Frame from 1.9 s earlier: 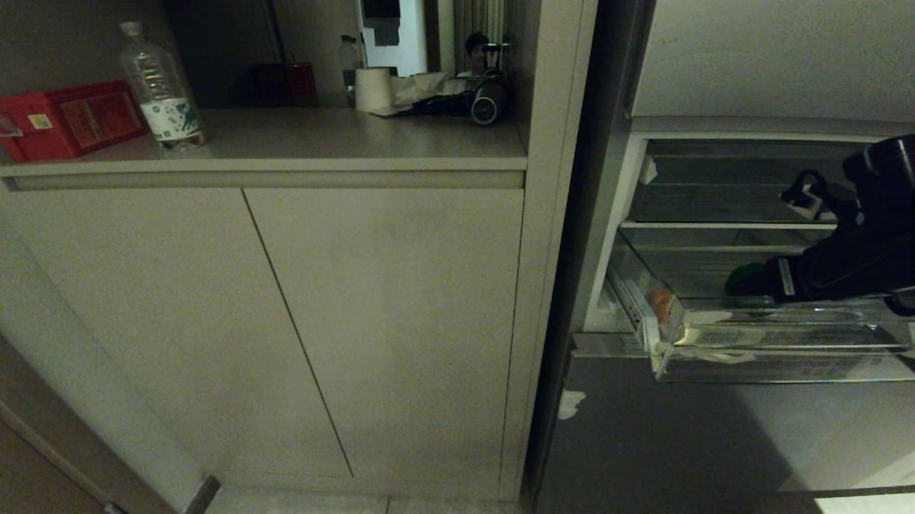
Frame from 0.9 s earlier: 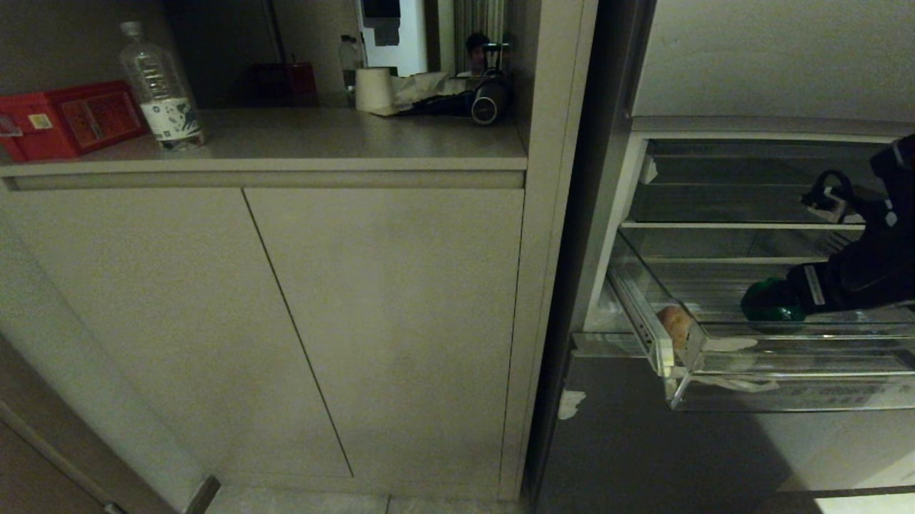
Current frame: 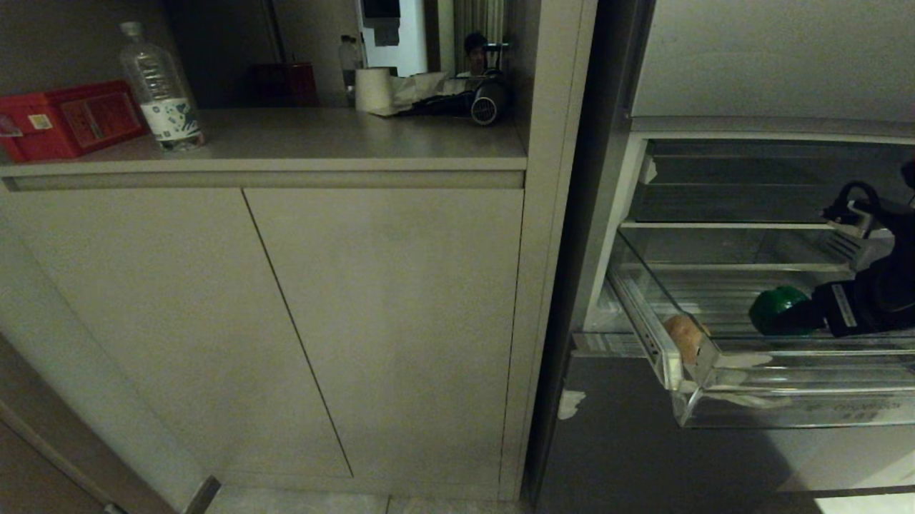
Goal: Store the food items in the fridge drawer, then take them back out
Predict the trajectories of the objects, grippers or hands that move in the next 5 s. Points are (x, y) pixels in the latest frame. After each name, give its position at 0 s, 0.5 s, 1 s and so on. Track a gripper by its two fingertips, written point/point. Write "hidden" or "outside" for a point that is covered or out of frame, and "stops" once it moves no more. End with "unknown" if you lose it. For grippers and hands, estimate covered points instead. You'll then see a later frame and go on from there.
robot's right gripper: (765, 324)/(849, 321) (736, 298)/(812, 297) (736, 291)/(806, 292) (733, 297)/(801, 300) (734, 300)/(800, 303) (733, 302)/(799, 305) (736, 308)/(803, 312) (736, 315)/(805, 320) (736, 318)/(804, 323) stops

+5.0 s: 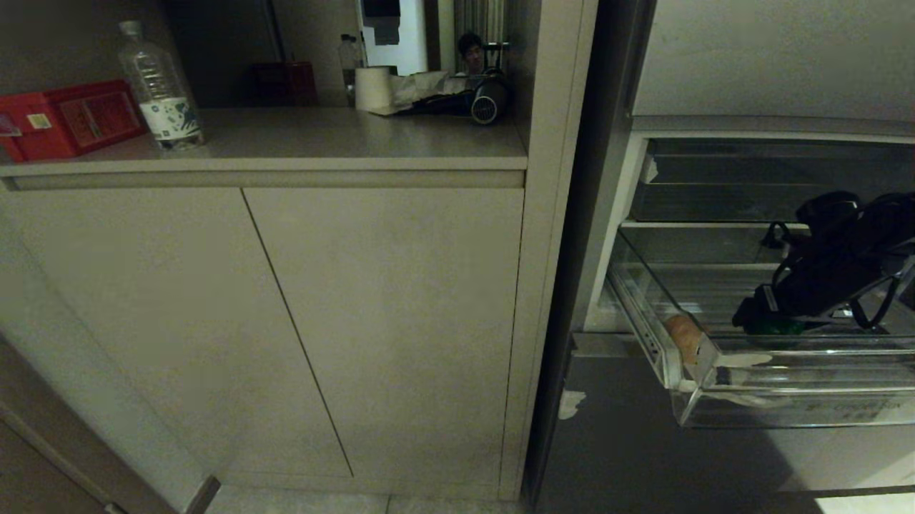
green bell pepper: (775, 317) (779, 315) (791, 309) (832, 295) (881, 293) hidden hidden hidden hidden hidden hidden
brown potato: (686, 340) (686, 340) (686, 340) (686, 340) (686, 340) (686, 339) (669, 335) (595, 320) (488, 320) (393, 328) (336, 333)
clear plastic fridge drawer: (782, 337) (782, 337) (782, 337) (782, 337) (782, 337) (782, 337) (762, 331) (677, 307) (559, 297) (454, 294) (390, 293)
robot's right gripper: (732, 320)/(799, 325) (741, 322)/(788, 325) (750, 306)/(798, 309) (786, 288)/(841, 291) (843, 281)/(910, 286) (914, 305)/outside outside outside outside outside outside

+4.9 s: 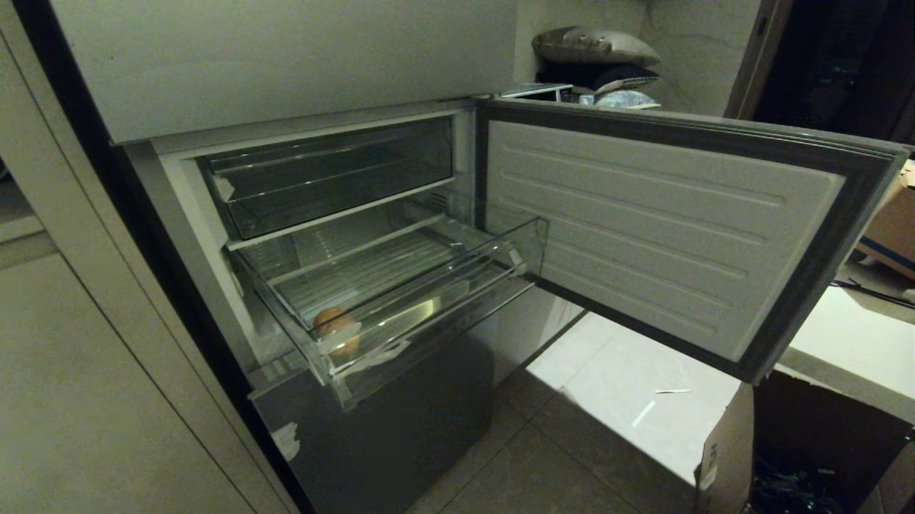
brown potato: (336, 333) (336, 333) (336, 333) (336, 333) (336, 333) (336, 333) (336, 333) (336, 333) (336, 333) (336, 333) (370, 326)
clear plastic fridge drawer: (390, 293) (390, 293) (390, 293) (390, 293) (390, 293) (390, 293) (390, 293) (390, 293) (390, 293) (390, 293) (426, 291)

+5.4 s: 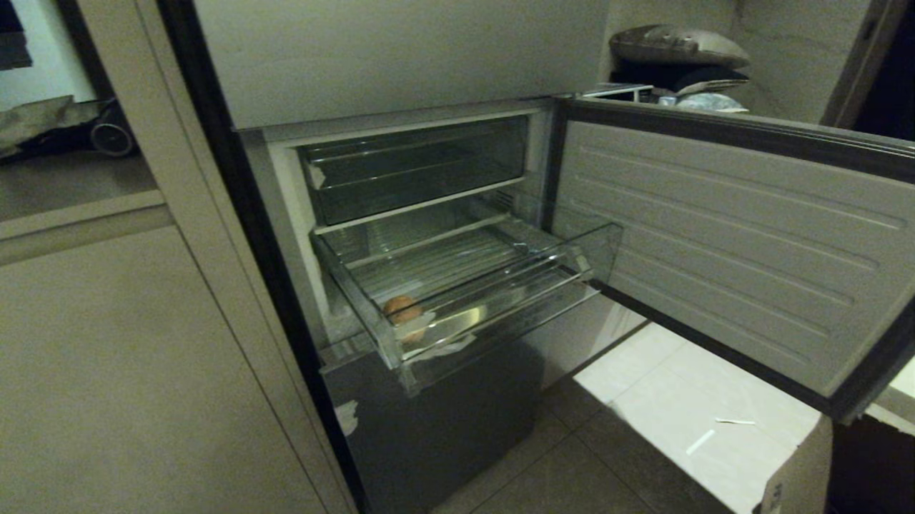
brown potato: (405, 318) (518, 319) (603, 320) (605, 320) (605, 320) (604, 323) (600, 339) (596, 356) (596, 360) stops
clear plastic fridge drawer: (462, 288) (591, 301) (687, 310) (689, 310) (689, 310) (688, 313) (684, 329) (679, 344) (678, 348) stops
robot's right gripper: outside outside outside (901, 246)/(903, 246) (779, 252)/(780, 252) (763, 263)/(764, 263) (765, 265)/(767, 265) (762, 273)/(763, 273) (743, 295)/(744, 295) (680, 320)/(681, 319) (649, 322)/(650, 322)

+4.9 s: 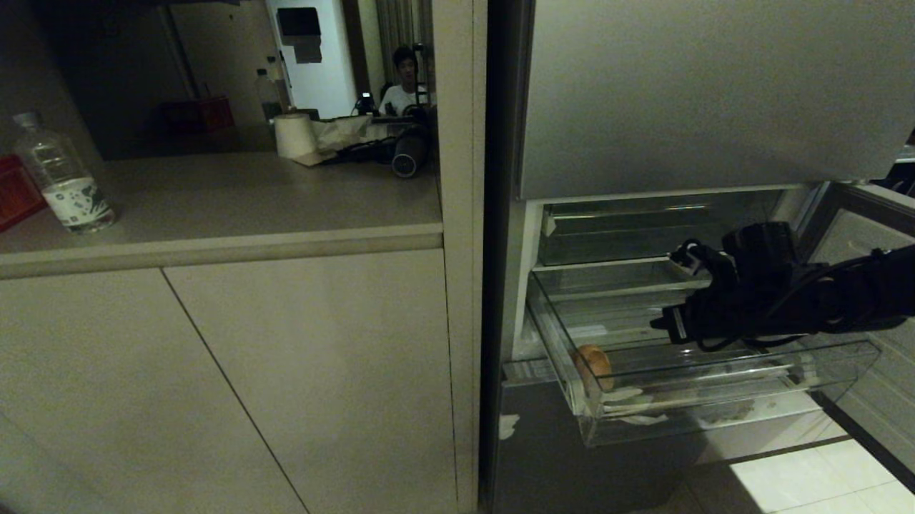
robot's right gripper: (653, 322)/(654, 322) (615, 319)/(632, 316) (587, 324)/(621, 321) (581, 338)/(621, 337) (579, 350)/(622, 349) (581, 357)/(625, 356) (582, 363)/(628, 361) (586, 367)/(632, 364) (591, 362)/(638, 361) (589, 365)/(636, 363) (588, 370)/(635, 368)

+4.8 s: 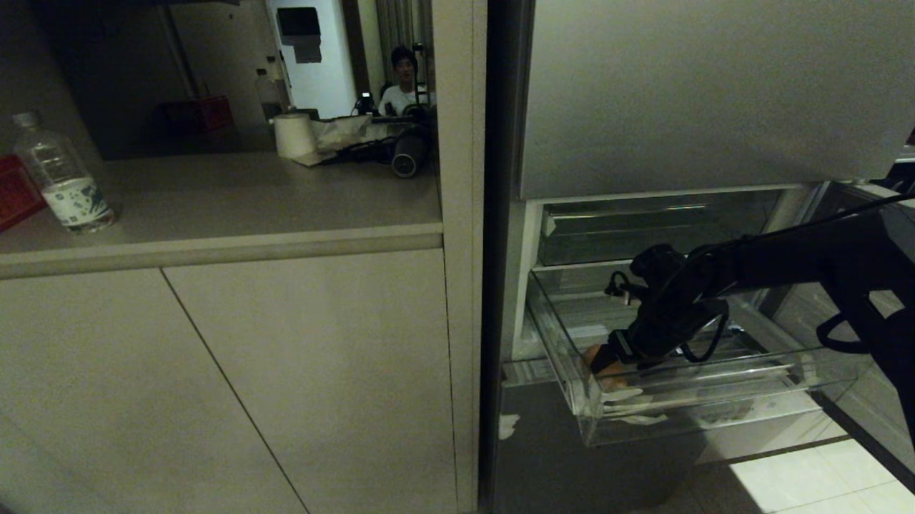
brown potato: (606, 367) (607, 367) (608, 367) (608, 367) (608, 367) (608, 360) (620, 344) (660, 342) (701, 340) (746, 350) (802, 385)
clear plastic fridge drawer: (676, 354) (676, 354) (676, 354) (676, 354) (676, 354) (676, 354) (676, 354) (676, 354) (676, 354) (660, 352) (611, 346)
robot's right gripper: (589, 368)/(636, 366) (586, 370)/(633, 368) (580, 371)/(626, 369) (578, 372)/(624, 369) (586, 371)/(615, 370) (589, 366)/(615, 365) (596, 344)/(622, 344) (624, 337)/(652, 338) (662, 338)/(693, 339) (734, 332)/(771, 335) (826, 393)/(870, 391)

